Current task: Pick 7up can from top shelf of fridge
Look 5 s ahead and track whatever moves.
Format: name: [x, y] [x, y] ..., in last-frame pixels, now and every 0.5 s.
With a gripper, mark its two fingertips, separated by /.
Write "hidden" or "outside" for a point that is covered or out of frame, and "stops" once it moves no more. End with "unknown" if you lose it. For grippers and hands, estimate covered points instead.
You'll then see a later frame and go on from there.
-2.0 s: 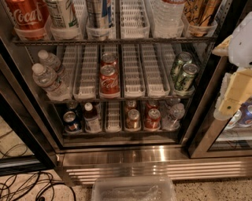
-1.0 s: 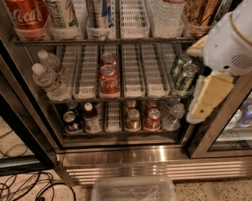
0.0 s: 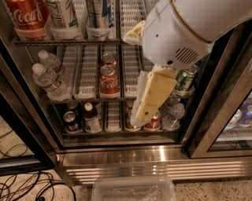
robot gripper with yellow fingers: [135, 124]/[123, 39] [117, 131]/[110, 39] [98, 123]/[104, 40] [77, 110]/[102, 41] [56, 96]/[99, 42] [41, 84]/[89, 32] [31, 77]/[81, 26] [26, 72]/[85, 23] [24, 62]/[93, 21] [22, 52]/[102, 18] [8, 38]/[94, 8]

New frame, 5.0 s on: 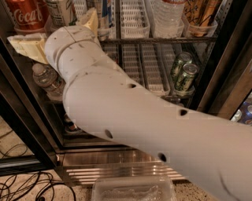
robot gripper with yellow fingers: [8, 38]/[94, 8] [8, 38]/[93, 7] [9, 36]/[89, 3] [11, 33]/[82, 2] [12, 31]/[75, 2] [15, 30]/[75, 2] [19, 23]/[77, 0] [19, 18]/[77, 0] [17, 18]/[78, 0] [15, 19]/[74, 1] [16, 19]/[74, 3]

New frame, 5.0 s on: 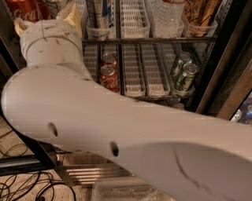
robot gripper with yellow fingers: [16, 19]/[74, 3] [24, 17]/[75, 3] [31, 16]/[77, 3] [32, 15]/[76, 2] [34, 13]/[77, 0] [37, 10]/[79, 0] [40, 9]/[80, 0] [43, 9]/[79, 0] [44, 8]/[79, 0] [44, 7]/[78, 0] [41, 4]/[76, 0]

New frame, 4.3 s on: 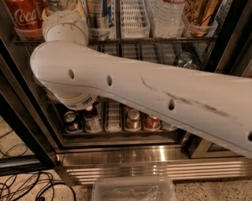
white and green 7up can: [64, 14] hidden hidden hidden hidden hidden [72, 34] [81, 60] [86, 65] [89, 54] [96, 56]
robot gripper with yellow fingers: [45, 8]/[79, 0] [42, 5]/[76, 0] [39, 2]/[74, 0] [37, 0]/[72, 0] [38, 0]/[72, 0] [46, 9]/[79, 5] [54, 36]/[85, 21] [65, 61]/[94, 47] [70, 66]/[98, 53] [73, 55]/[101, 43] [80, 57]/[107, 44]

